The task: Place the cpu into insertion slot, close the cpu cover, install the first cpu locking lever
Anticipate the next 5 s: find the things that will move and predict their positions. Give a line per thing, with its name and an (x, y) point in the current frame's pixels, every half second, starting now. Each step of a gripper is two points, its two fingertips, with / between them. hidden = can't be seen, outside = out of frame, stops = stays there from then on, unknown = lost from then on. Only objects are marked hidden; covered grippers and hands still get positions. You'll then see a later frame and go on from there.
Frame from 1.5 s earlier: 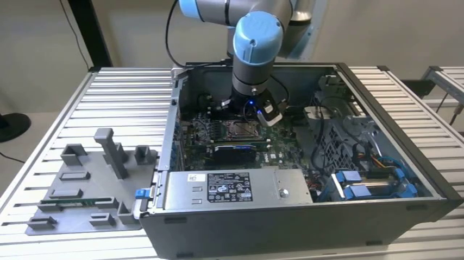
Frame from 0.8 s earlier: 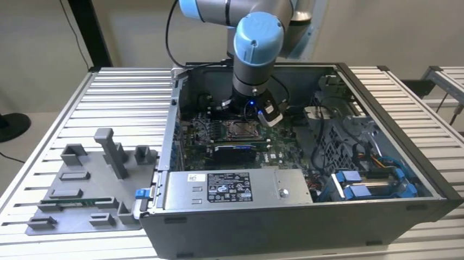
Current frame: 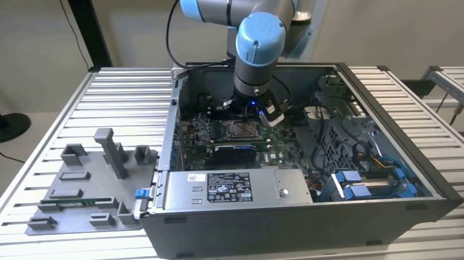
gripper: (245, 119)/(245, 119) (245, 118)/(245, 118) (245, 117)/(245, 117) (245, 112)/(245, 112) (242, 111)/(242, 111) (236, 111)/(236, 111) (229, 111)/(229, 111) (226, 112)/(226, 112) stops

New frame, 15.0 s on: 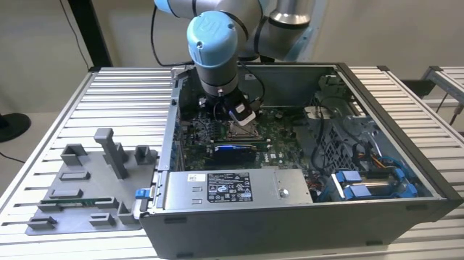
gripper: (226, 116)/(226, 116) (226, 117)/(226, 117) (226, 117)/(226, 117) (227, 118)/(227, 118) (229, 118)/(229, 118) (230, 118)/(230, 118) (231, 119)/(231, 119) (232, 119)/(232, 119) (233, 119)/(233, 119) stops

